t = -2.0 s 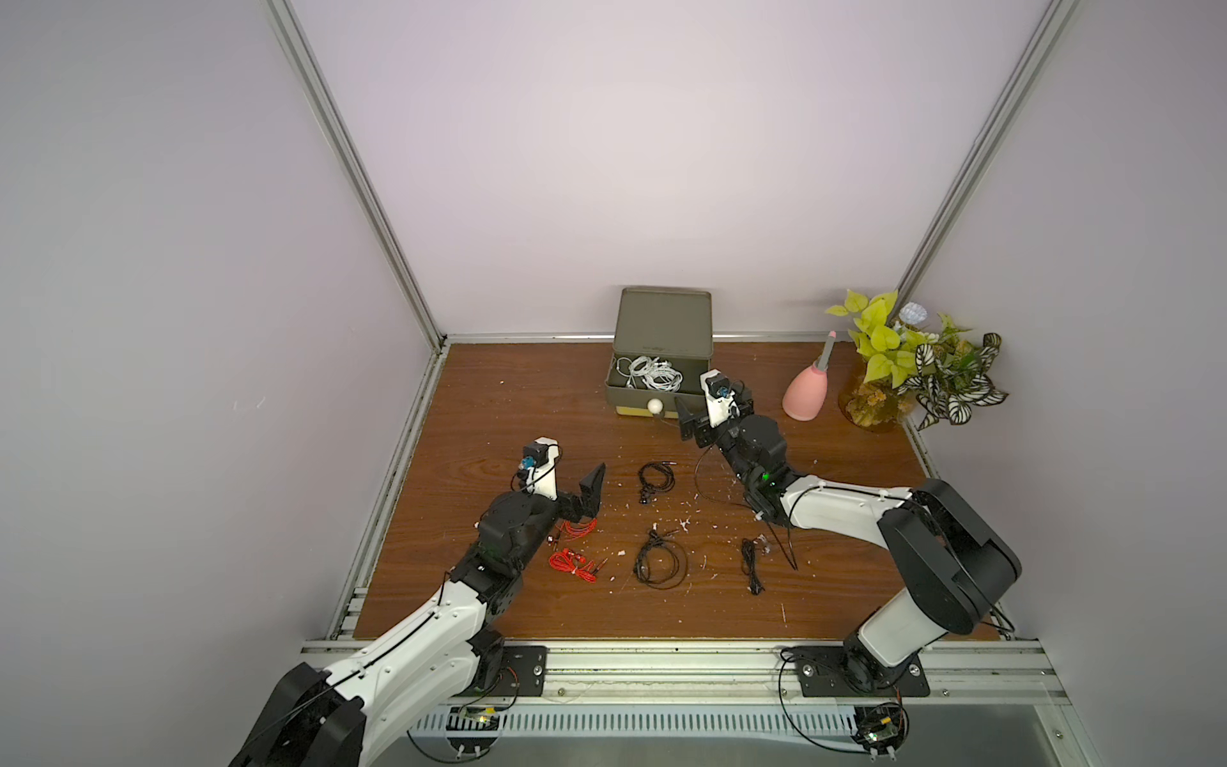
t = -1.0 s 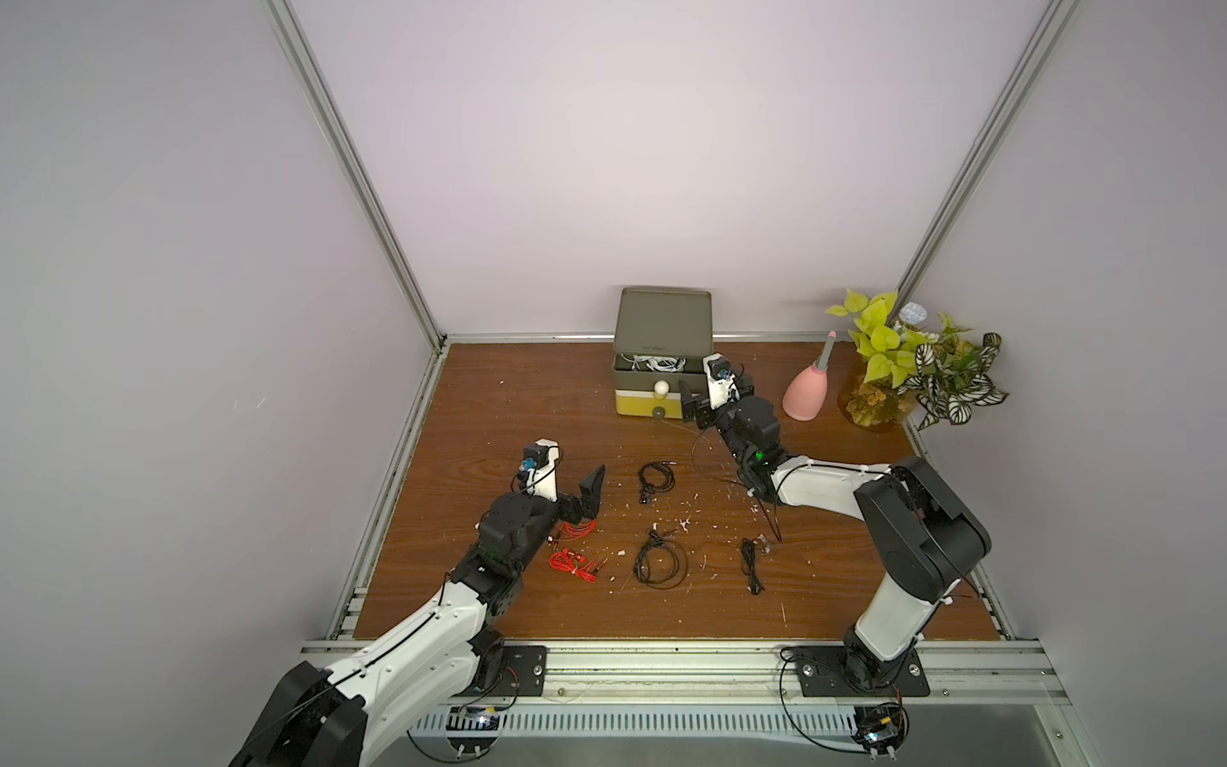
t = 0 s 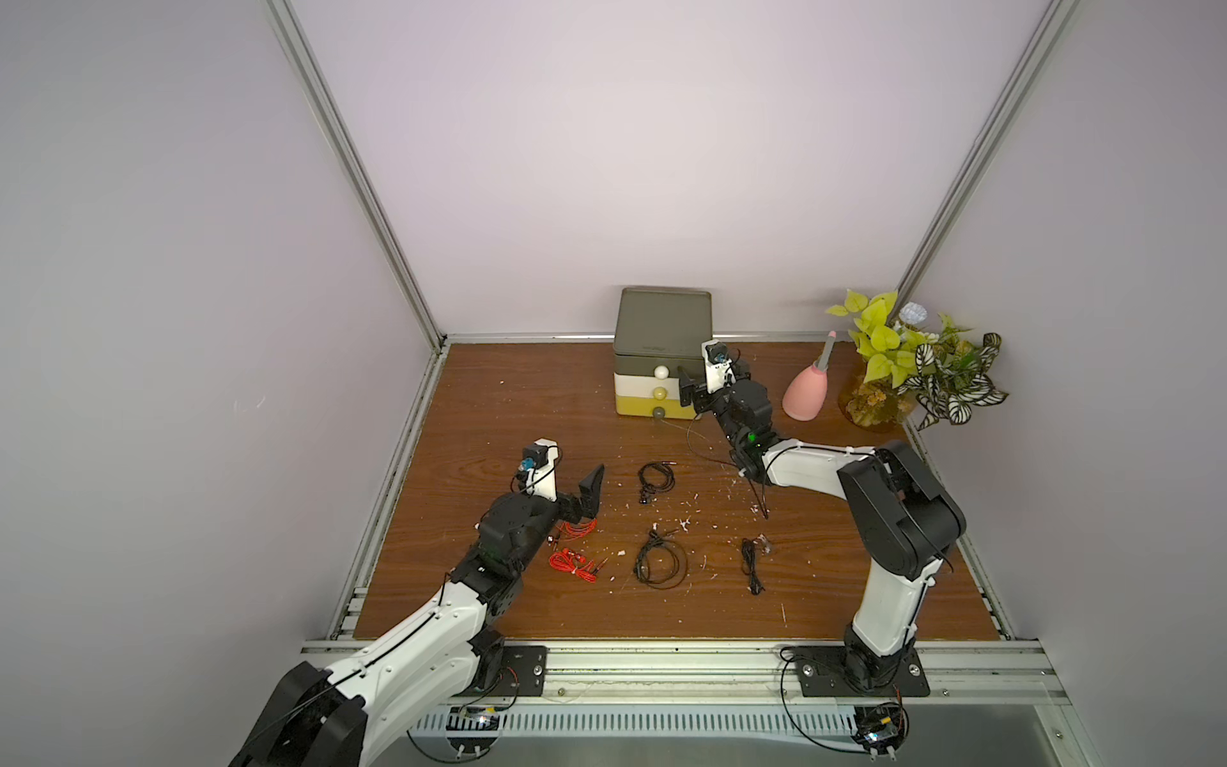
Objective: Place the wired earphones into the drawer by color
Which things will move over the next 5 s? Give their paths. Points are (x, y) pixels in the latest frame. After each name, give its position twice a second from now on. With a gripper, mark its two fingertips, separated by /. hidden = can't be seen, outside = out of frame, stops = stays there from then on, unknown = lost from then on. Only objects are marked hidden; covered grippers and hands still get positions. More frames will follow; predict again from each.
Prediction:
robot's left gripper: (558, 454)/(601, 465) (558, 454)/(601, 465) (571, 438)/(612, 445) (618, 417)/(646, 410) (647, 407)/(663, 397) (658, 401)/(668, 392) (661, 398)/(669, 391) (662, 395)/(668, 390) (663, 395)/(667, 391) (661, 405)/(665, 402) (658, 419)/(663, 415)
robot's right gripper: (681, 366)/(723, 354) (683, 368)/(726, 356) (714, 391)/(759, 381) (735, 440)/(780, 429) (743, 442)/(787, 434) stops

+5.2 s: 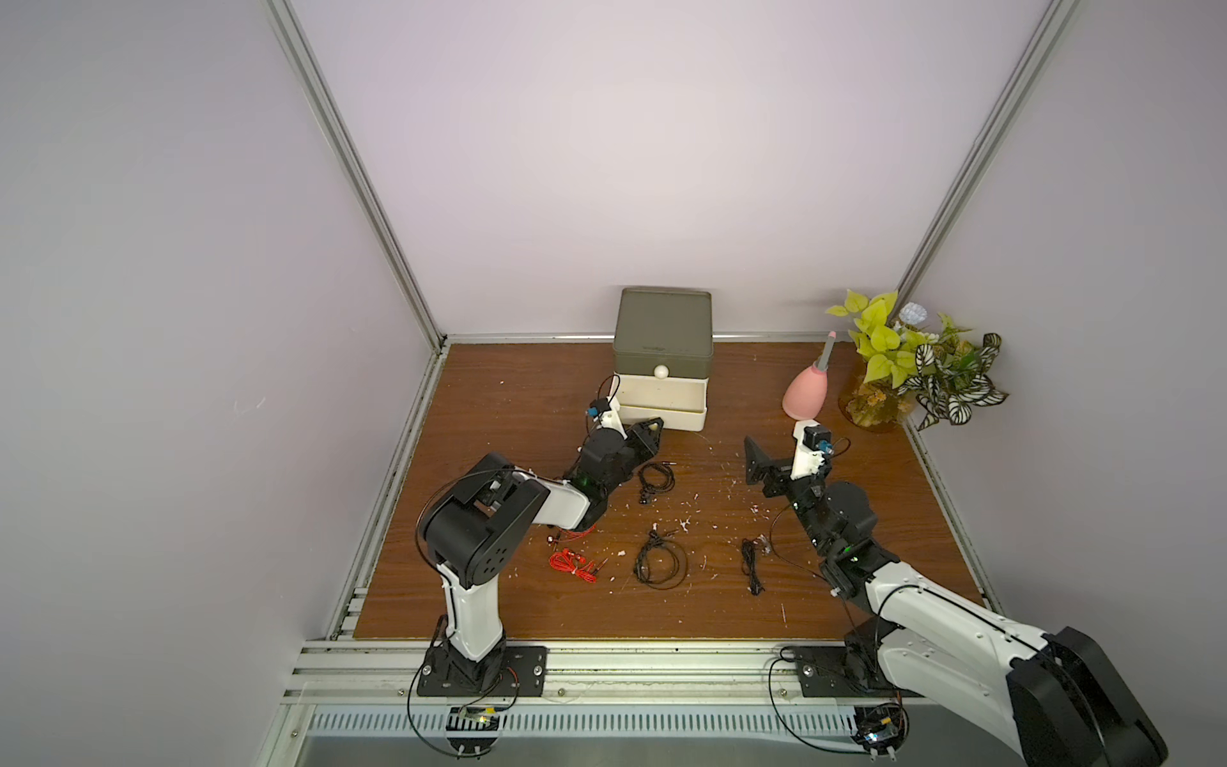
robot's left gripper: (657, 424)/(662, 421) (655, 436)/(659, 433) (655, 446)/(660, 443) (646, 451)/(659, 443) (616, 459)/(643, 449) (568, 455)/(606, 452) (556, 473)/(600, 478) stops
robot's right gripper: (746, 438)/(791, 431) (746, 438)/(791, 431) (746, 438)/(791, 431) (738, 443)/(781, 432) (705, 466)/(736, 455) (686, 487)/(713, 482) (672, 492)/(695, 492) (663, 487)/(681, 487) (658, 484)/(673, 484) stops

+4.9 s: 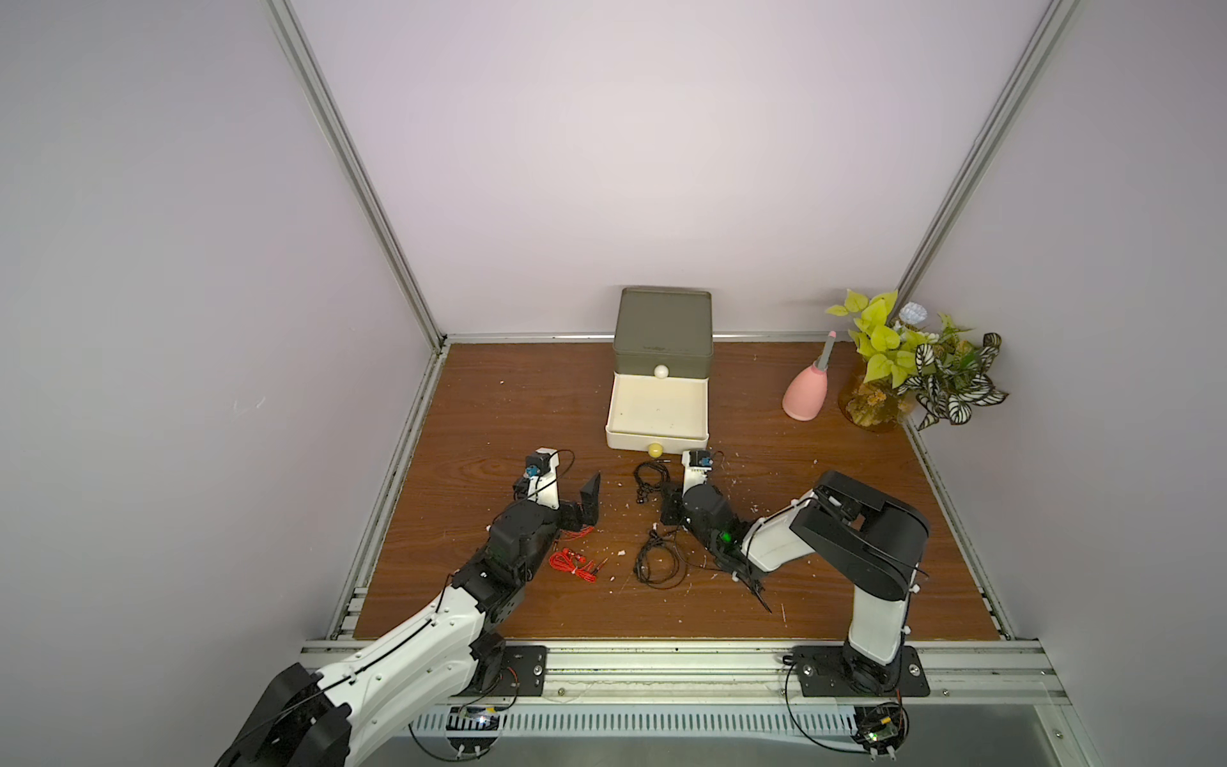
small coil of black earphones: (650, 477) (649, 477) (648, 477) (648, 477) (645, 479) (651, 485) (660, 483) (662, 474) (652, 448) (642, 421) (640, 407)
robot's right gripper: (660, 485)/(665, 485) (650, 488)/(659, 487) (652, 486)/(666, 486) (650, 478)/(664, 479) (655, 478)/(658, 478) (664, 485)/(664, 485) (664, 472)/(664, 472) (667, 463)/(667, 463) (650, 424)/(650, 424) (646, 409)/(646, 409) (641, 390)/(641, 390)

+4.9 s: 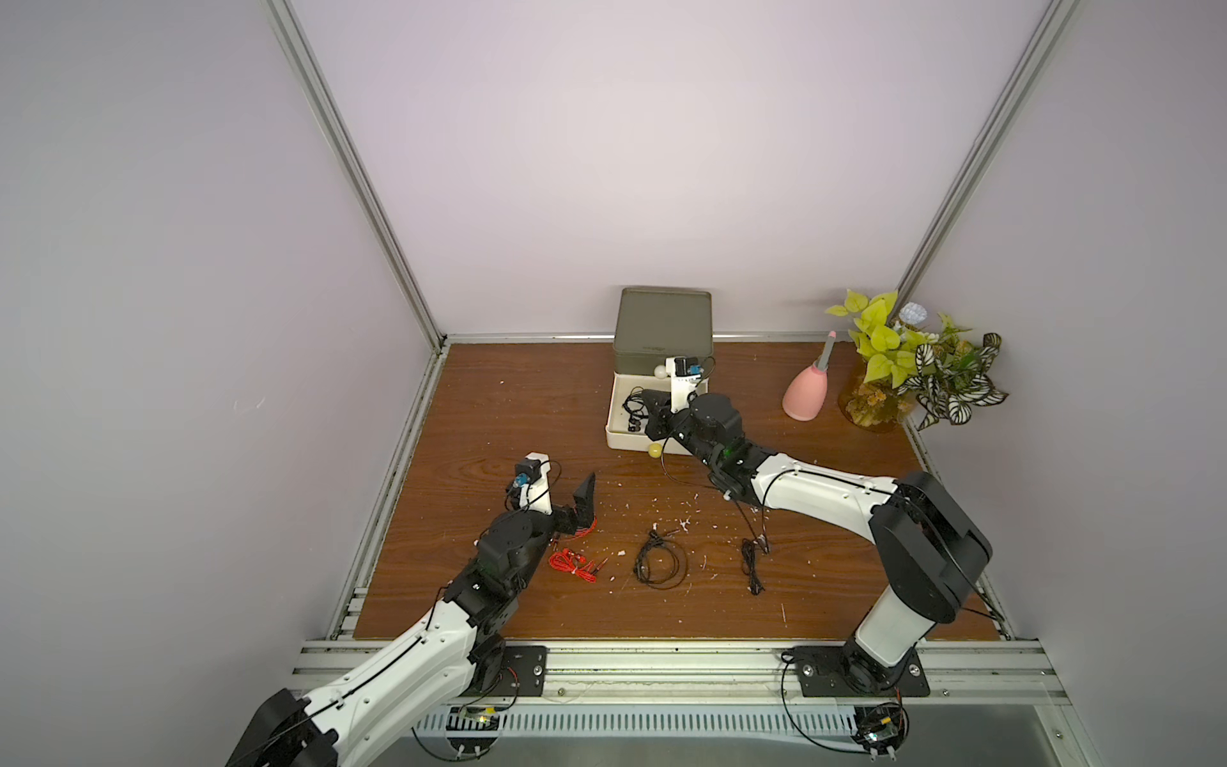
robot's left gripper: (547, 466)/(591, 472) (547, 466)/(592, 473) (559, 469)/(602, 481) (591, 461)/(631, 481) (613, 497)/(652, 517) (618, 515)/(655, 532) (626, 530)/(656, 543) (633, 544)/(658, 554) (641, 546)/(659, 554) (648, 548)/(661, 554) (653, 548)/(656, 549)
robot's right gripper: (642, 392)/(642, 392) (639, 394)/(639, 394) (637, 406)/(656, 402) (695, 431)/(734, 422) (732, 463)/(776, 454) (748, 462)/(794, 457) (756, 460)/(803, 457) stops

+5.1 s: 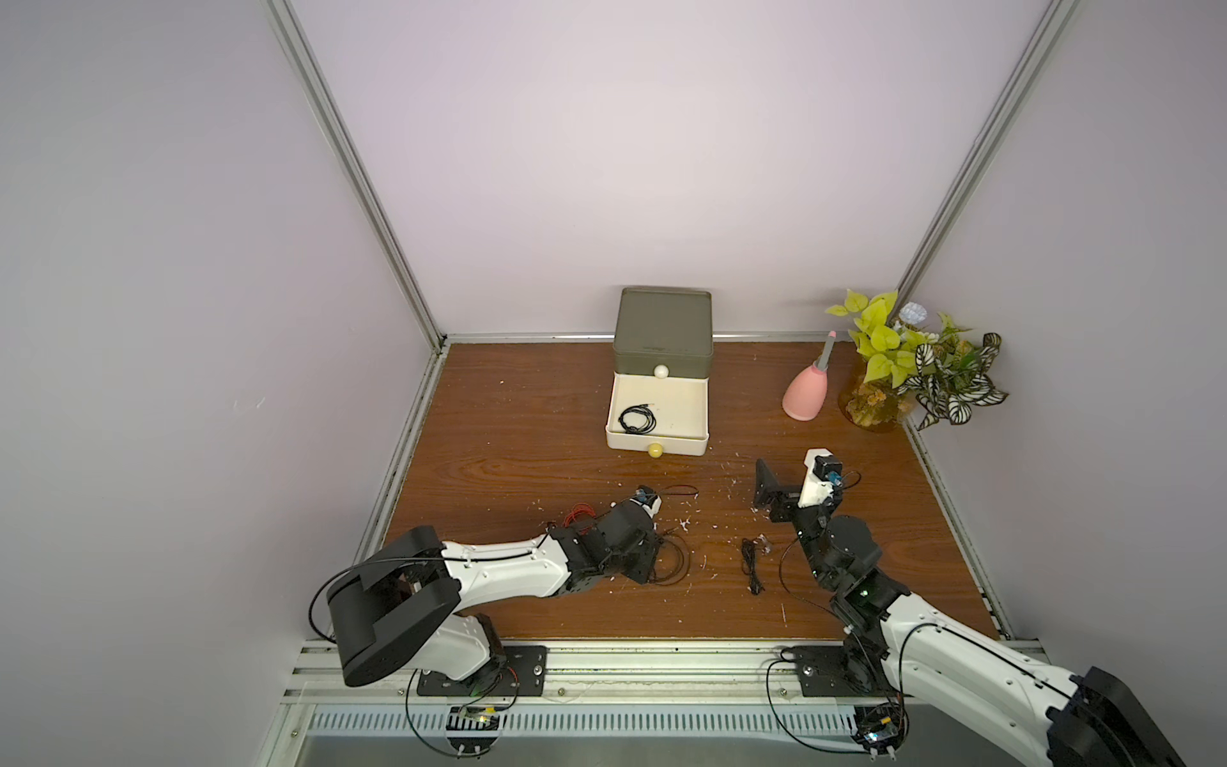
large coil of black earphones: (665, 558) (670, 531) (672, 502) (665, 462) (658, 423) (653, 405) (652, 416) stops
robot's left gripper: (654, 548)/(655, 548) (652, 539)/(652, 539) (662, 489)/(662, 489) (673, 425)/(673, 425) (655, 393)/(655, 393) (648, 399)/(648, 399) (639, 405)/(643, 407) (620, 380)/(654, 390) (574, 432)/(621, 442) (553, 479)/(598, 489) (555, 479)/(600, 490)
robot's right gripper: (758, 461)/(805, 458) (758, 460)/(806, 457) (758, 460)/(806, 457) (759, 460)/(807, 457) (759, 460)/(807, 457) (759, 459)/(807, 457) (759, 459)/(807, 457) (756, 462)/(804, 459) (734, 478)/(772, 475) (731, 523)/(763, 527) (733, 550)/(761, 553)

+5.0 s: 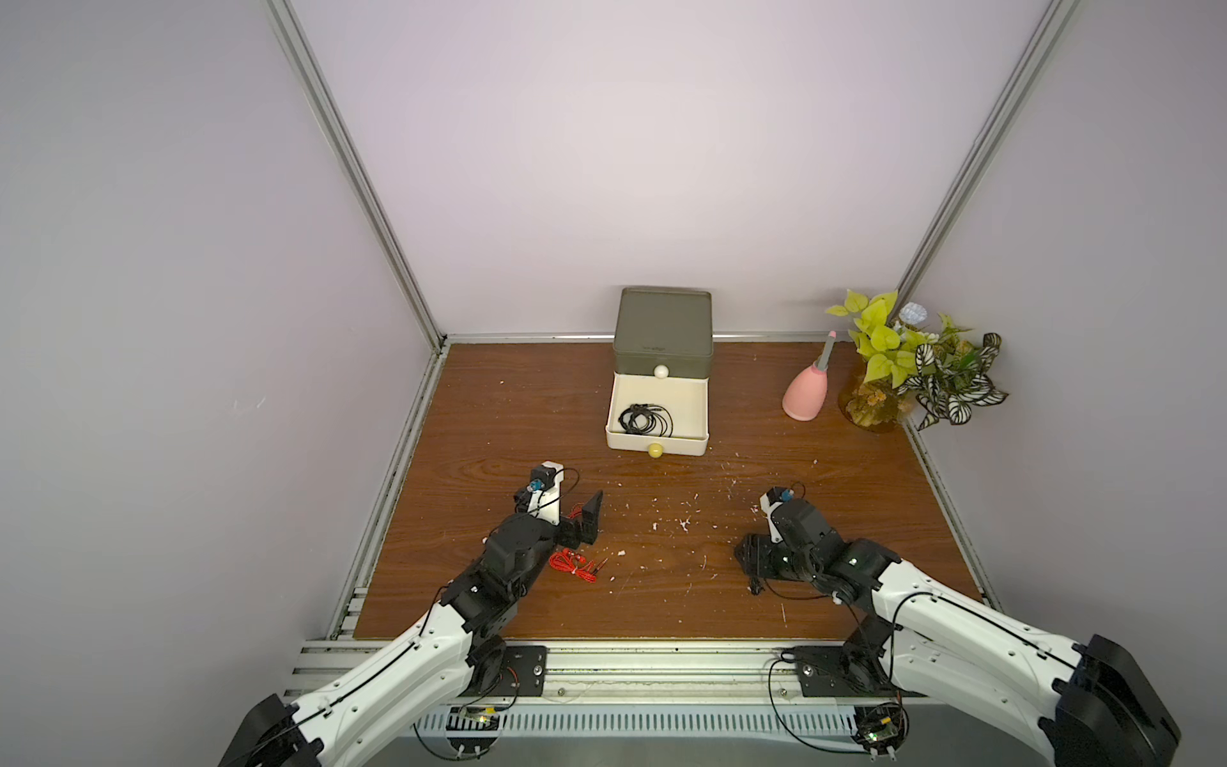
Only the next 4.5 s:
narrow bundle of black earphones: (752, 566) (752, 566) (752, 566) (748, 564) (748, 549) (728, 488) (706, 441) (687, 410) (680, 413) (682, 418)
robot's right gripper: (734, 550)/(761, 553) (738, 558)/(757, 560) (742, 564)/(754, 565) (745, 563)/(748, 563) (745, 552)/(748, 552) (722, 486)/(725, 485) (699, 423)/(702, 422) (683, 404)/(686, 403) (675, 406)/(678, 406) (669, 406)/(685, 400)

